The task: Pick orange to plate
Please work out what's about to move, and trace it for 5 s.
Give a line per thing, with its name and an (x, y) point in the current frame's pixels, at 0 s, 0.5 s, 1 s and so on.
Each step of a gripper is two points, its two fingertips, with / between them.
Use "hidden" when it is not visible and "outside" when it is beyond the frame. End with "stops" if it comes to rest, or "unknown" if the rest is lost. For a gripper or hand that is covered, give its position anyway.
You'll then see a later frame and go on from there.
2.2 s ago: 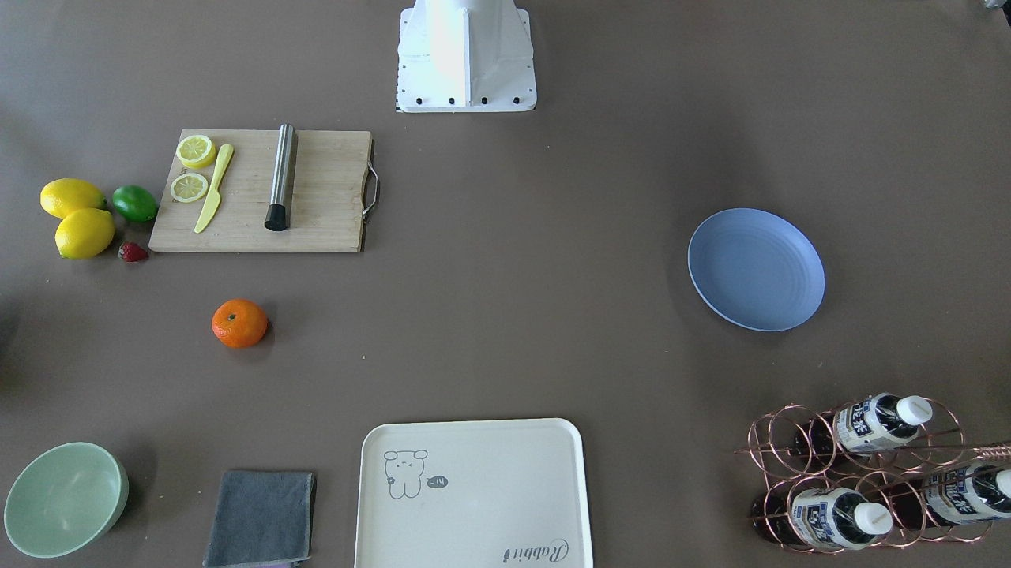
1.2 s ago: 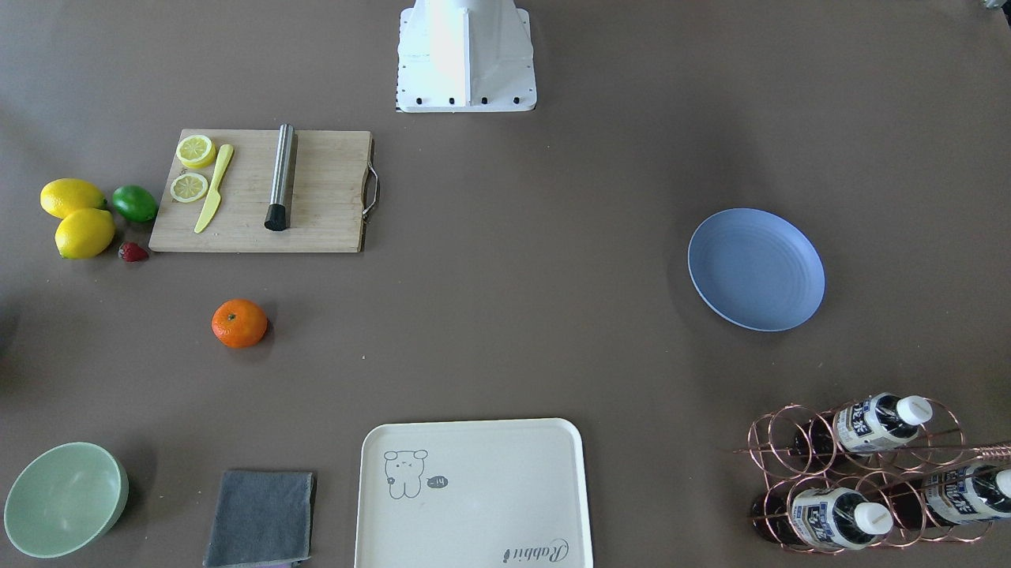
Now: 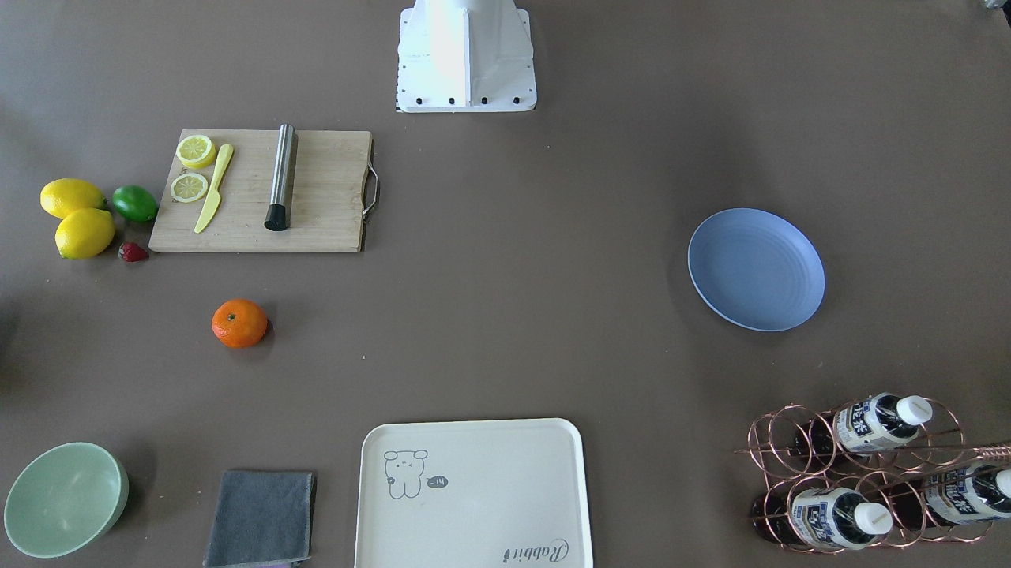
robot's left gripper: outside outside outside outside outside outside outside/(964, 240) (915, 287)/(863, 270) (874, 294)/(826, 280) (848, 290)/(802, 277) (840, 288)/(795, 275)

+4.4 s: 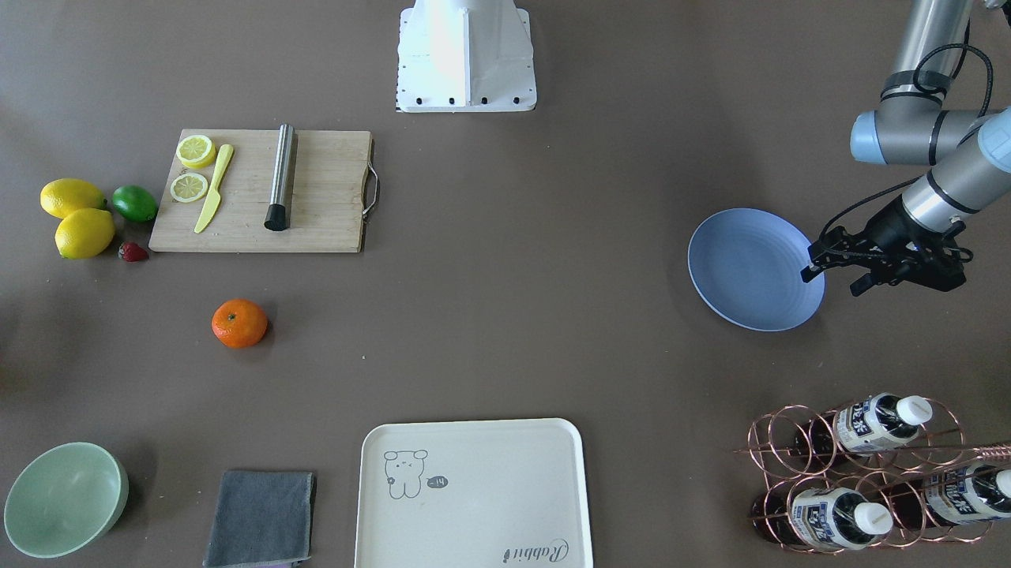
blue plate: (755, 270) (755, 270) (754, 270) (751, 269) (740, 266) (677, 261) (582, 254) (529, 247) (493, 239) (457, 231) (457, 231)
robot's left gripper: (853, 291)/(807, 278) (843, 288)/(797, 275) (830, 286)/(786, 273) (808, 283)/(794, 279) (803, 277)/(799, 276) (782, 270)/(780, 269) (670, 264)/(668, 264) (552, 237)/(549, 237) (525, 230)/(522, 229) stops
robot's right gripper: outside outside outside outside outside (20, 315)/outside (95, 334)/(29, 332) (183, 339)/(121, 337) (256, 324)/(197, 324) (274, 324)/(215, 325) (265, 328)/(206, 328)

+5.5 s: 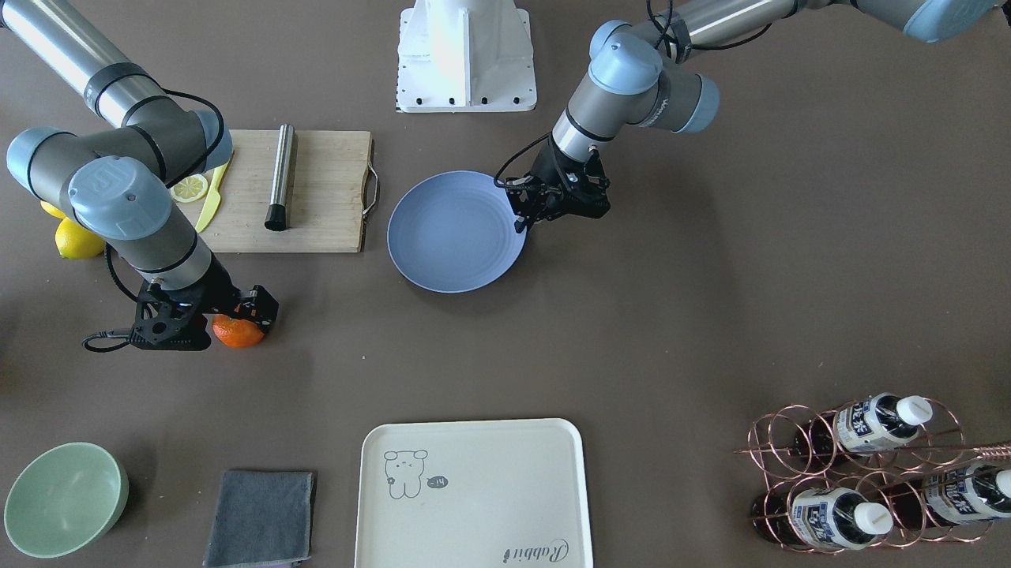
orange: (238, 323) (238, 323) (237, 323) (253, 319) (272, 313) (342, 270) (414, 227) (445, 219) (455, 233) (461, 241) (463, 241)
robot's left gripper: (522, 232)/(519, 232) (520, 231)/(518, 231) (522, 233)/(519, 232) (541, 241)/(510, 237) (588, 269)/(536, 254) (627, 284)/(572, 264) (698, 282)/(640, 264) (794, 280)/(730, 261) (912, 274)/(841, 255) outside/(951, 237) outside
robot's right gripper: (267, 328)/(208, 328) (268, 328)/(211, 327) (267, 327)/(212, 327) (272, 327)/(225, 328) (289, 325)/(242, 325) (368, 275)/(320, 272) (447, 225)/(400, 225) (474, 227)/(430, 227) (481, 240)/(439, 241) (490, 239)/(436, 238) (434, 232)/(369, 229)

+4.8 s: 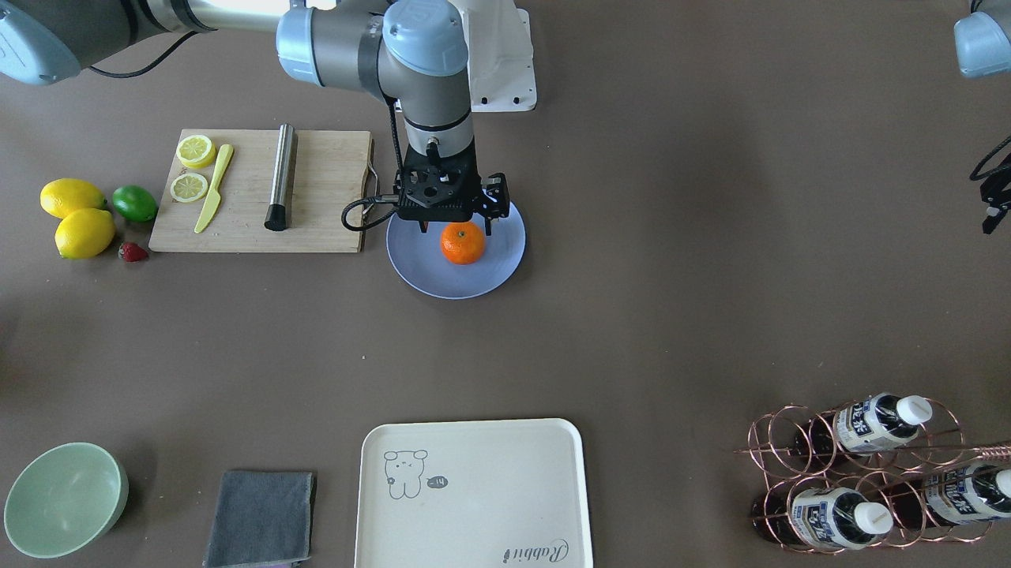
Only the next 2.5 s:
robot's left gripper: outside/(991, 228) outside outside outside stops
robot's right gripper: (486, 232)/(427, 230) (282, 243)/(208, 243) outside outside outside outside

